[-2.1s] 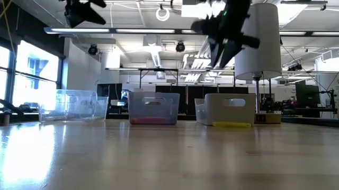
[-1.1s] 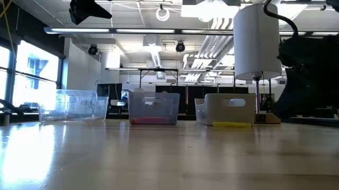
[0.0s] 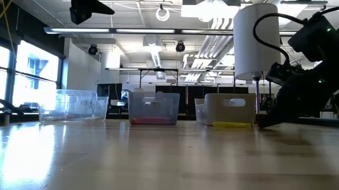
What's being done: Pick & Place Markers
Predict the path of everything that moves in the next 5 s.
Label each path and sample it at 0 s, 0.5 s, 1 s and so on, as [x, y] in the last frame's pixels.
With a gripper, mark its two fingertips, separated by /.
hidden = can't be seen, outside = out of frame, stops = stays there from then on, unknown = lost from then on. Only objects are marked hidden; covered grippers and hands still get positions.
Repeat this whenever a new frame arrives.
yellow marker: [231, 125] [231, 125] [231, 125] [231, 125] [225, 126] [199, 62] [166, 82] [148, 108] [145, 120] stops
robot's left gripper: [114, 11]/outside [114, 11]/outside [114, 11]/outside [113, 10]/outside [108, 20]/[109, 2] [100, 32]/[100, 18] [91, 42]/[90, 30] [79, 50]/[76, 42] [75, 60]/[75, 59] [72, 48]/[71, 48] [68, 42]/[68, 41]
robot's right gripper: [259, 128]/[259, 129] [255, 127]/[255, 125] [244, 131]/[245, 129] [236, 134]/[237, 132] [240, 133]/[240, 133] [209, 65]/[209, 65] [163, 69]/[164, 69] [153, 76]/[159, 78] [165, 69]/[165, 69] [182, 50]/[182, 50] [190, 45]/[190, 45]

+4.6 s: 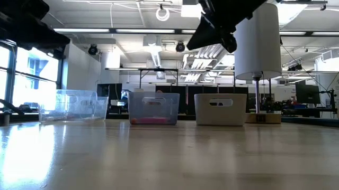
robot's left gripper: [69, 41]/[69, 41] [69, 42]/[69, 42] [79, 47]/[79, 47] stops
robot's right gripper: [186, 47]/[186, 47] [190, 45]/[190, 45] [190, 46]/[190, 46] [215, 70]/[215, 70] [248, 83]/[248, 83] [269, 51]/[269, 51] [273, 43]/[273, 43] stops

